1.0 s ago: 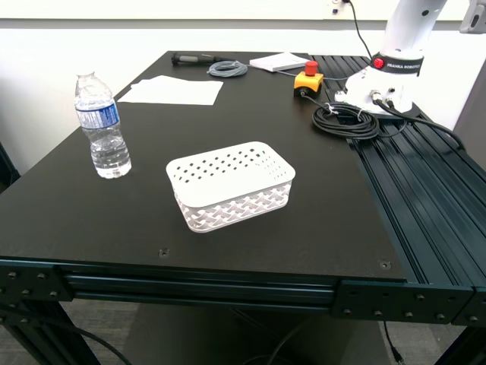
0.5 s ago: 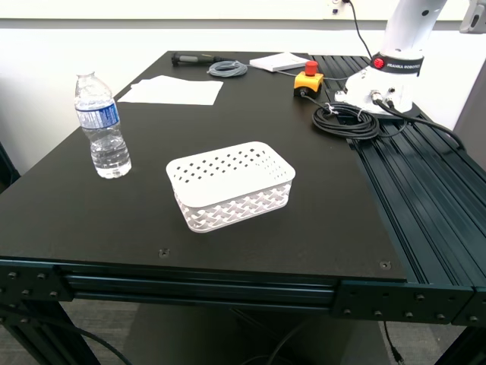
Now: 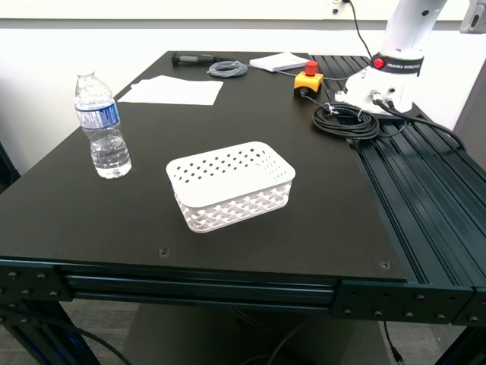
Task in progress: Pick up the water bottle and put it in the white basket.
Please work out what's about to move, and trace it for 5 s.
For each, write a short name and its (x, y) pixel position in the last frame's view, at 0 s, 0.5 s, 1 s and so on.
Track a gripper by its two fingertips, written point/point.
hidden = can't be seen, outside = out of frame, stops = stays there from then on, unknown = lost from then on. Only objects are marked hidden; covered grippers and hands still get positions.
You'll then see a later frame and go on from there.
clear water bottle with blue label: (101, 126) (101, 126) (101, 126) (101, 126) (143, 95) (185, 65) (222, 73) (222, 105) (235, 126) (241, 133) (236, 136)
black robot gripper: outside (56, 8)/(62, 2) (73, 36)/(79, 26) (90, 65)/(95, 50) (132, 41)/(134, 29) (174, 17)/(174, 8) (222, 28)/(219, 17) (226, 63)/(224, 51) (232, 77)/(227, 61) (233, 64)/(225, 47) (228, 42)/(223, 27)

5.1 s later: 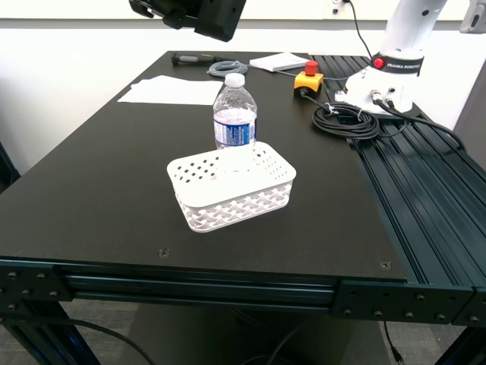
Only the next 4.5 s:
black robot gripper: (227, 40)/(222, 24) (227, 40)/(232, 29) (227, 40)/(224, 26) (227, 41)/(220, 25) stops

